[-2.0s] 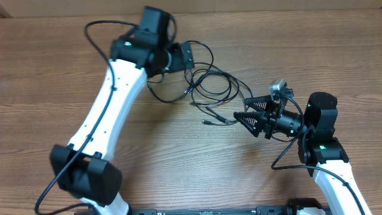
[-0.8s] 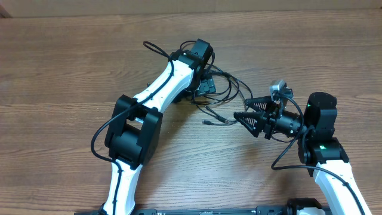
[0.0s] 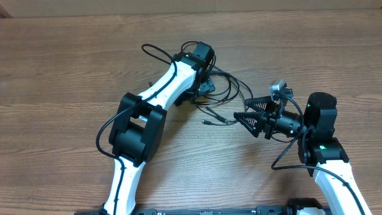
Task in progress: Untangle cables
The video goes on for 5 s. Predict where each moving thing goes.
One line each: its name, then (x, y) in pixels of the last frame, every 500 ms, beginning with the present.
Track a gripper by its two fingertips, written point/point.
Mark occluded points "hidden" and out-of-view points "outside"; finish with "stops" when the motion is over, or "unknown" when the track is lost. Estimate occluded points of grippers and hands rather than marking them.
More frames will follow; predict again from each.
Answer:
thin black cable: (196, 88) (196, 100) (194, 105) (188, 105) (191, 108) (196, 114) (198, 116) (199, 114) (200, 111) (199, 110) (198, 107)
black cable with silver USB plug: (218, 95) (213, 109) (207, 115) (197, 110) (200, 114) (211, 119) (218, 119) (220, 115) (221, 112) (218, 112) (217, 107)
black cable with black plugs: (213, 90) (208, 105) (203, 111) (194, 108) (197, 111) (209, 117) (216, 117) (218, 112) (219, 109) (216, 110) (215, 106)
robot's left gripper: (181, 102)/(205, 92) (187, 109)/(187, 109) (185, 105)/(185, 105) (183, 85)/(183, 85) (199, 100)/(199, 100) (213, 109)/(213, 109) (217, 109)/(217, 109) (215, 108)/(216, 108) (208, 102)/(208, 102) (209, 102)/(209, 102) (216, 101)/(216, 101)
robot's right gripper: (236, 114)/(245, 102) (236, 114)/(245, 102) (237, 113)/(246, 101) (237, 113)/(246, 101) (237, 113)/(247, 99) (240, 109)/(249, 97) (244, 104)/(244, 104) (253, 99)/(253, 99) (254, 99)/(272, 96) (242, 100)/(258, 91) (240, 103)/(248, 94)

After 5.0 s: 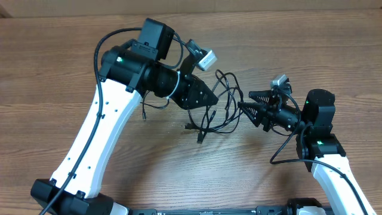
thin black cable: (198, 107) (199, 111) (194, 112) (192, 113) (192, 113) (192, 113) (191, 114) (186, 117) (189, 102) (183, 114) (185, 119)
black cable with silver USB plug: (217, 107) (218, 112) (216, 117) (215, 118) (215, 118) (215, 118) (213, 121) (206, 126) (203, 102) (195, 113) (198, 118)
black cable with black plugs: (215, 106) (216, 110) (212, 114) (210, 116) (210, 116) (210, 116) (209, 118) (202, 122) (199, 99) (193, 110) (196, 115)
robot's left gripper: (216, 101)/(216, 101) (221, 105)/(221, 105) (168, 93)/(195, 97) (161, 91)/(194, 94) (173, 100)/(201, 104) (187, 108)/(210, 111) (200, 108)/(200, 108) (196, 110)/(196, 110) (193, 76)/(193, 76) (192, 82)/(192, 83) (205, 86)/(205, 86)
robot's right gripper: (240, 103)/(248, 94) (244, 98)/(244, 98) (244, 98)/(244, 98) (242, 103)/(249, 97) (240, 105)/(254, 94) (240, 106)/(254, 95) (240, 106)/(254, 95) (240, 106)/(254, 95) (235, 108)/(246, 93) (235, 113)/(241, 92) (234, 115)/(240, 91)

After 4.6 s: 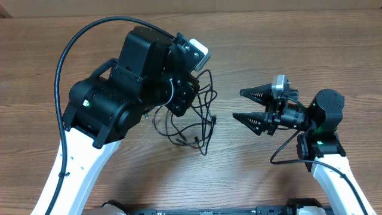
thin black cable: (181, 118) (186, 119) (191, 120) (196, 121) (198, 124) (202, 125) (206, 120) (208, 116) (209, 121) (202, 121) (180, 106)
black cable with silver USB plug: (193, 117) (200, 119) (206, 121) (212, 122) (213, 125) (217, 126) (222, 120) (227, 115) (229, 120) (224, 124) (207, 118)
black cable with black plugs: (191, 113) (197, 115) (203, 117) (209, 118) (212, 121) (217, 122) (224, 115) (233, 107) (241, 109) (236, 109) (200, 116)
robot's left gripper: (194, 82)/(195, 82) (209, 87)/(209, 87) (218, 92)/(218, 92) (225, 95)/(225, 95) (238, 100)/(238, 100) (260, 106)/(260, 106) (251, 127)/(251, 127) (230, 147)/(230, 147) (206, 135)/(206, 135) (199, 123)/(199, 123) (167, 78)/(167, 78)
robot's right gripper: (235, 113)/(240, 92) (234, 115)/(241, 91) (235, 110)/(243, 87) (237, 102)/(242, 90) (237, 100)/(244, 86) (238, 97)/(248, 83) (243, 89)/(256, 76) (273, 78)/(290, 73) (289, 78)/(308, 78) (284, 81)/(306, 80) (282, 83)/(302, 81)

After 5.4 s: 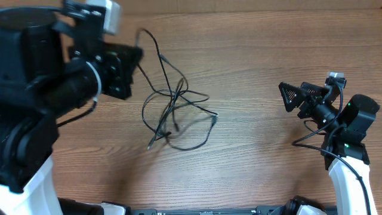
thin black cable: (161, 87) (122, 80) (125, 87) (172, 73) (172, 38) (173, 26) (163, 33) (146, 43) (128, 53) (115, 61) (102, 69)
black cable with silver USB plug: (180, 119) (173, 124) (167, 125) (171, 126) stops
black cable with black plugs: (172, 114) (156, 116) (151, 117) (166, 123) (169, 123) stops
robot's left gripper: (135, 49)/(135, 49) (67, 34)/(67, 34) (89, 55)/(89, 55) (172, 54)/(172, 54) outside outside outside outside (76, 14)/(76, 14) (43, 25)/(43, 25) (35, 54)/(35, 53)
robot's right gripper: (281, 85)/(301, 84) (280, 86)/(300, 85) (279, 87)/(299, 85) (279, 87)/(298, 86) (279, 88)/(298, 86) (278, 90)/(297, 89) (277, 91)/(296, 90) (277, 91)/(296, 91) (276, 93)/(295, 93) (276, 94)/(294, 94) (275, 95)/(294, 96)

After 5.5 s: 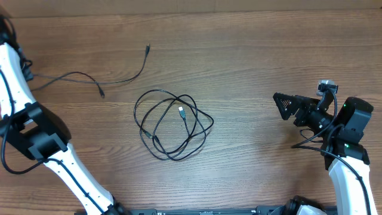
thin black cable: (90, 78) (75, 88) (73, 90) (73, 91) (72, 95) (71, 99) stops
robot's left gripper: (17, 81)/(17, 81) (3, 108)/outside (17, 105)/(5, 80) (14, 112)/(6, 88) outside (26, 90)/(31, 63) (100, 66)/(118, 47) (140, 50)/(169, 51) (138, 59)/(167, 65) (162, 67)/(189, 76) (184, 85)/(215, 88)

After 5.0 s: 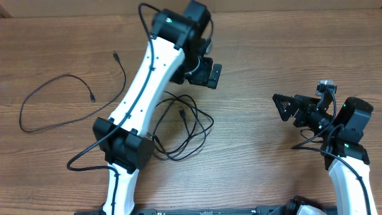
black cable with black plugs: (170, 122) (170, 122) (170, 122) (171, 120) (169, 106) (145, 84) (146, 94) (153, 97) (161, 97) (160, 99) (159, 100)
robot's left gripper: (184, 85)/(215, 88) (183, 109)/(213, 106) (185, 116)/(204, 112) (195, 113)/(195, 113) (184, 61)/(184, 61) (111, 38)/(111, 37) (134, 43)/(134, 43) (136, 49)/(137, 49) (136, 61)/(168, 61) (152, 67)/(186, 67) (166, 81)/(203, 81)

